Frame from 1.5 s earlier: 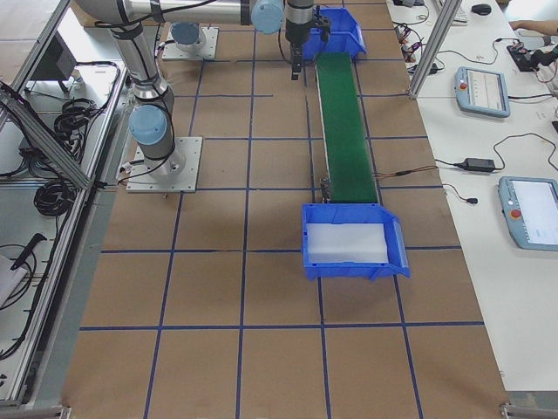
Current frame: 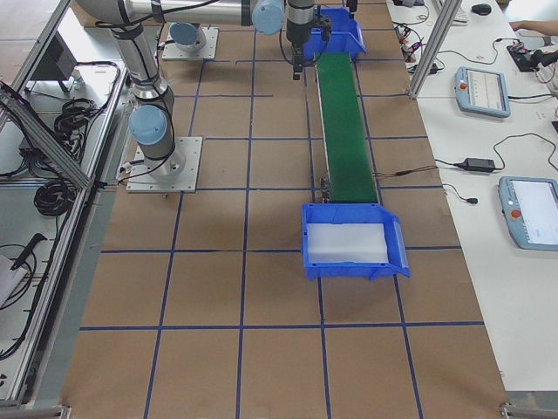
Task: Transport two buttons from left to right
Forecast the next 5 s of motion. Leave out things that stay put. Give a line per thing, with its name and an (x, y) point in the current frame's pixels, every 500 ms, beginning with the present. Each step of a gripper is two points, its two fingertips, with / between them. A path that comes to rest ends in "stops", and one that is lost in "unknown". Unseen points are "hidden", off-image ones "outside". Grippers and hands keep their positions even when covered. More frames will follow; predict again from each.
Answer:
yellow-capped push button: hidden hidden hidden hidden hidden hidden (343, 27) (340, 27) (338, 27) (338, 37) (338, 48)
robot's left gripper: (347, 10)/(350, 20) (349, 18)/(352, 29) (348, 26)/(350, 35) (345, 30)/(348, 40) (344, 33)/(346, 42) (344, 36)/(346, 40) (342, 14)/(343, 18) (336, 3)/(337, 7) (340, 25)/(341, 29) (346, 44)/(347, 48) (343, 50)/(344, 54)

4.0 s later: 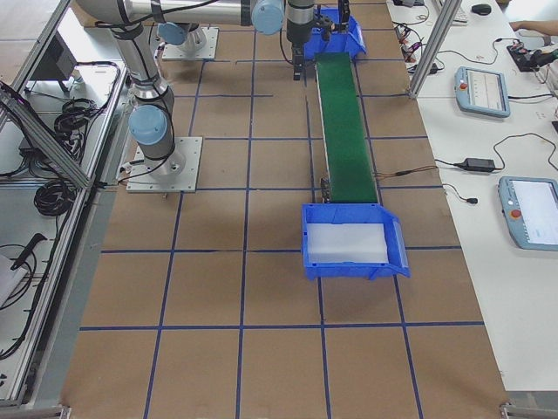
yellow-capped push button: (338, 27) (338, 38) (338, 49) (337, 56) (336, 61) (334, 66) (334, 69) (334, 71) (335, 73) (335, 75) (336, 78)
robot's left gripper: (341, 27)/(342, 31) (346, 45)/(347, 49) (343, 51)/(344, 54) (337, 57)/(338, 61) (336, 50)/(339, 61) (348, 22)/(350, 32) (341, 10)/(343, 20) (330, 17)/(332, 27) (324, 21)/(326, 31) (322, 21)/(323, 31) (321, 21)/(321, 31)

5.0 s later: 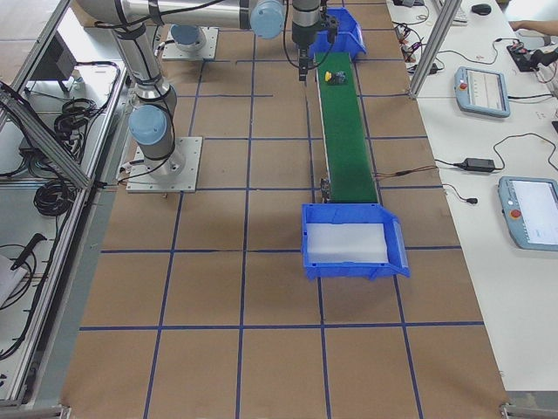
yellow-capped push button: (336, 78) (336, 80) (336, 82) (337, 84) (337, 86) (337, 88) (338, 90) (338, 92) (338, 95) (339, 97) (339, 99)
red-capped push button: hidden hidden hidden hidden hidden hidden hidden hidden (339, 37) (340, 45) (340, 55)
robot's left gripper: (321, 21)/(321, 31) (320, 21)/(321, 31) (319, 22)/(321, 32) (318, 27)/(319, 34) (323, 23)/(323, 28) (324, 2)/(325, 7) outside (334, 16)/(336, 21) (337, 34)/(339, 39) (338, 44)/(340, 49) (338, 47)/(340, 52)

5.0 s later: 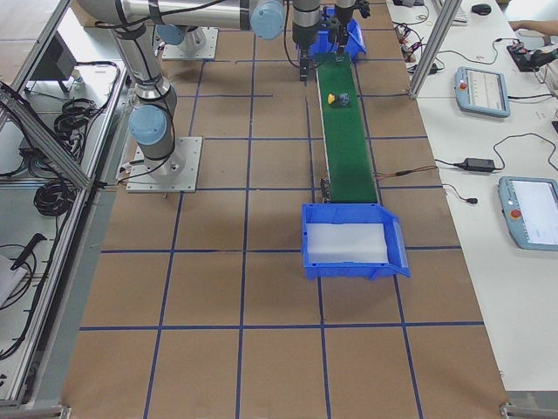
yellow-capped push button: (339, 100) (339, 102) (339, 104) (340, 106) (341, 109) (341, 112) (342, 114) (342, 116) hidden hidden hidden
red-capped push button: (340, 55) (340, 57) (339, 58) hidden hidden hidden hidden (342, 67) (342, 69) hidden hidden
robot's left gripper: (338, 47)/(340, 52) (338, 46)/(341, 54) (338, 35)/(343, 47) (336, 15)/(340, 26) outside/(327, 4) outside outside outside outside stops
robot's right gripper: (303, 63)/(303, 81) (303, 63)/(303, 81) (303, 63)/(303, 81) (310, 63)/(310, 82) (339, 85)/(340, 105) (354, 117)/(357, 136) (354, 131)/(359, 150) (357, 137)/(361, 156) stops

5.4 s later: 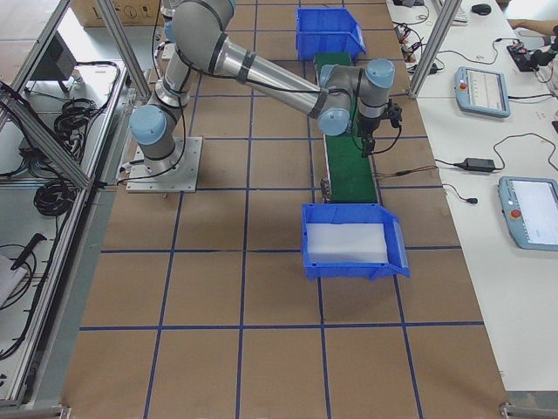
yellow-capped push button: (345, 128) (346, 131) (346, 133) (346, 136) (346, 138) (348, 143) (356, 154) (364, 166) (368, 180) (360, 207) (352, 234)
robot's right gripper: (360, 137)/(364, 157) (359, 137)/(363, 156) (358, 136)/(362, 155) (359, 131)/(362, 151) (354, 126)/(358, 145) (347, 131)/(351, 148) (344, 139)/(346, 149) (359, 143)/(361, 149) (369, 184)/(371, 192) (355, 226)/(357, 235) (350, 238)/(352, 247)

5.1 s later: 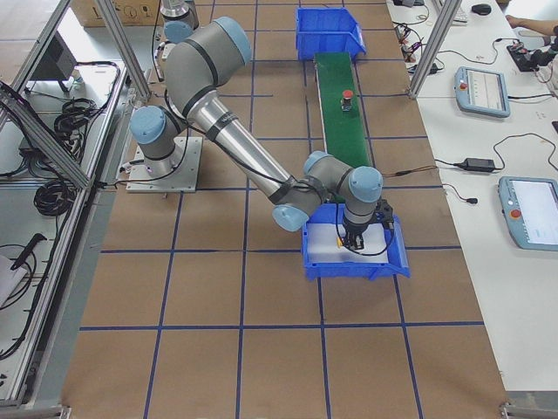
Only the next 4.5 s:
red-capped push button: (347, 100) (347, 103) (348, 105) (348, 107) (349, 110) (349, 112) (350, 115) (350, 117) (350, 120) (350, 122)
robot's right gripper: (349, 239)/(351, 248) (349, 232)/(354, 253) (355, 201)/(363, 226) (363, 159)/(374, 181) (363, 143)/(373, 163) (361, 142)/(371, 161) (359, 142)/(369, 161) (357, 144)/(368, 163) (354, 146)/(369, 164) (351, 147)/(371, 162)

